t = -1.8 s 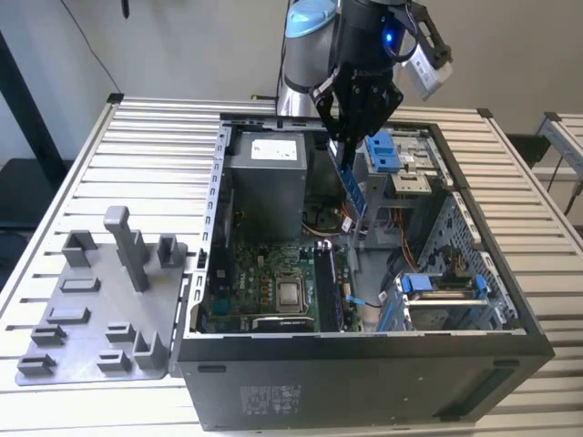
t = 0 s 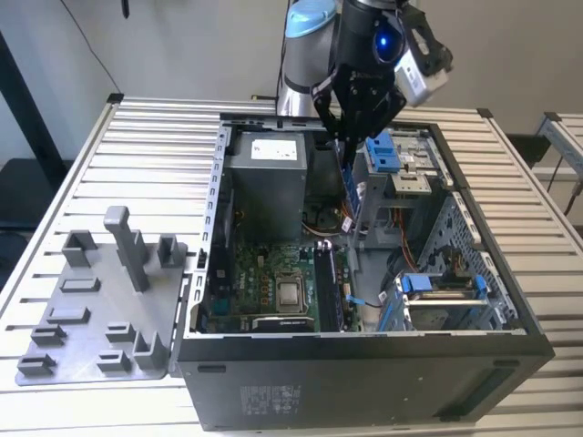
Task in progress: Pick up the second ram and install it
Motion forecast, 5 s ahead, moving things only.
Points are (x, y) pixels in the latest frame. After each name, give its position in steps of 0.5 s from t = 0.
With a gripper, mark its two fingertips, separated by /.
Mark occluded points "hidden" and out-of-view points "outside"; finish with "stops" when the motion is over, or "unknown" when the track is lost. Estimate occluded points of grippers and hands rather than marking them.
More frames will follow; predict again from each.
blue RAM stick: (348, 180) (348, 181) (348, 186) (347, 189) (347, 193) (346, 199) (346, 201) (345, 203) (345, 206) (344, 213) (342, 218)
black robot gripper: (343, 169)/(350, 168) (343, 170)/(350, 169) (343, 176)/(351, 175) (343, 179)/(350, 178) (342, 183)/(350, 182) (342, 189)/(349, 188) (341, 191)/(348, 190) (341, 193)/(348, 192) (341, 196)/(348, 195) (340, 203)/(346, 202) (338, 209)/(345, 208)

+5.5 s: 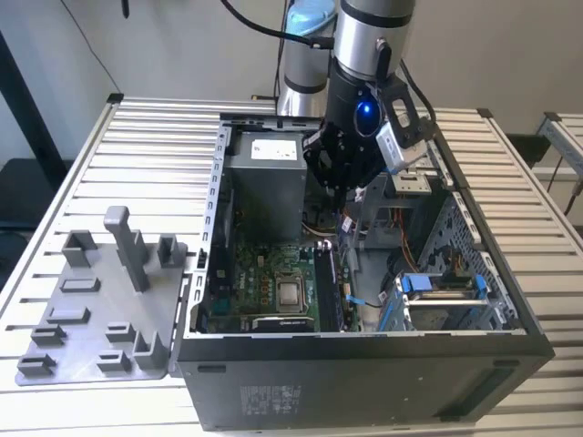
blue RAM stick: (339, 223) (337, 229) (335, 235) (334, 242) (333, 249) (332, 255) (332, 260) (330, 265) (329, 270) (328, 275) (327, 278)
black robot gripper: (335, 214)/(342, 213) (333, 220)/(339, 219) (332, 226)/(338, 225) (331, 233)/(337, 232) (330, 239)/(336, 238) (329, 245)/(335, 244) (328, 250)/(334, 249) (327, 255)/(334, 254) (326, 261)/(333, 260) (325, 266)/(332, 265) (324, 269)/(331, 269)

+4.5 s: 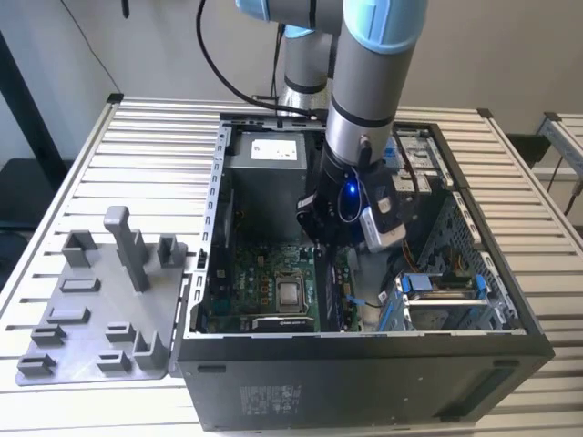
blue RAM stick: (328, 275) (327, 278) (325, 280) (324, 283) stops
black robot gripper: (325, 266)/(332, 265) (324, 269)/(331, 269) (322, 273)/(329, 272) (321, 275)/(328, 274) stops

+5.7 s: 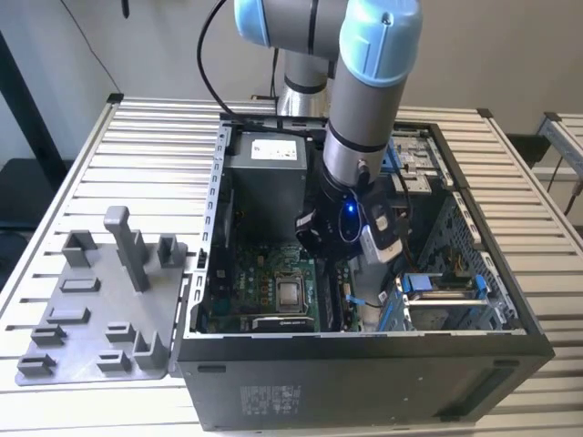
black robot gripper: (323, 280)/(330, 279) (323, 281)/(329, 281) (322, 283)/(329, 282) (322, 283)/(330, 282) (322, 278)/(332, 276) (322, 272)/(334, 271) (322, 267)/(336, 265) (322, 267)/(336, 265) stops

